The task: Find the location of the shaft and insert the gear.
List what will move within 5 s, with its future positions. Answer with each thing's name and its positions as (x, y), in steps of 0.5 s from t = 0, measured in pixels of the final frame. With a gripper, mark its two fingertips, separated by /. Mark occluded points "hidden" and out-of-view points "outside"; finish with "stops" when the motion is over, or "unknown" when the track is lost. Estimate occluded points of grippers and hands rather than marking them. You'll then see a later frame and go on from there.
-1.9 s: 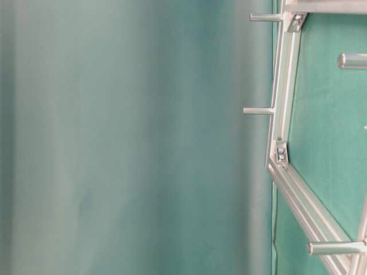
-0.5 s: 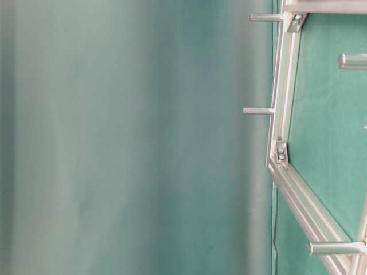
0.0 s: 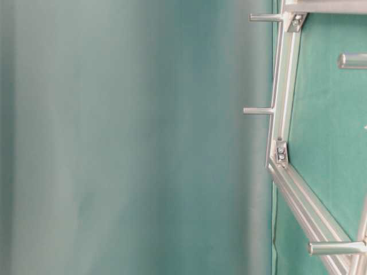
large blue gear: hidden hidden hidden hidden hidden hidden hidden hidden (281, 0) (297, 11) (320, 29)

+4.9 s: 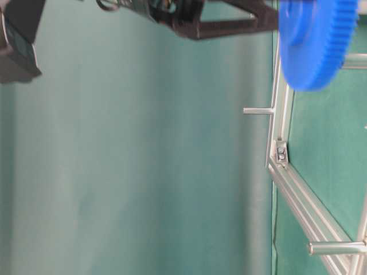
large blue gear: (318, 24) (327, 46) (335, 68) (344, 89) (327, 102) (332, 83) (336, 64) (334, 61) (327, 70) (328, 69) (334, 67)
black robot gripper: (315, 0)/(290, 22) (329, 26)/(297, 48) (342, 52)/(305, 75) (355, 78)/(312, 101) (333, 103)/(300, 116) (338, 78)/(304, 93) (344, 53)/(308, 70) (341, 50)/(305, 67) (331, 62)/(297, 77) (332, 62)/(298, 77) (341, 58)/(305, 73)

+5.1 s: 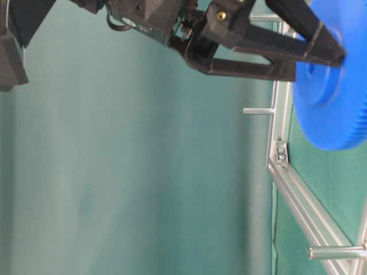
large blue gear: (335, 67) (336, 65) (337, 54) (337, 54) (338, 56) (338, 57) (338, 57) (339, 56) (340, 56) (341, 56) (344, 55)
black robot gripper: (343, 57)/(307, 72) (345, 55)/(308, 70) (345, 44)/(308, 59) (345, 44)/(308, 59) (346, 46)/(309, 61) (347, 47)/(310, 62) (347, 47)/(310, 62) (347, 46)/(310, 62) (348, 44)/(312, 62) (348, 45)/(312, 62) (353, 44)/(315, 61)

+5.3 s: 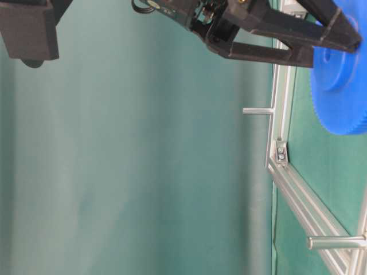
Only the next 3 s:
large blue gear: (350, 55) (360, 58) (366, 60) stops
black robot gripper: (361, 43)/(321, 59) (360, 43)/(318, 59) (359, 44)/(315, 61) (332, 50)/(294, 66) (287, 59)/(259, 74) (246, 52)/(225, 68) (232, 40)/(215, 58)

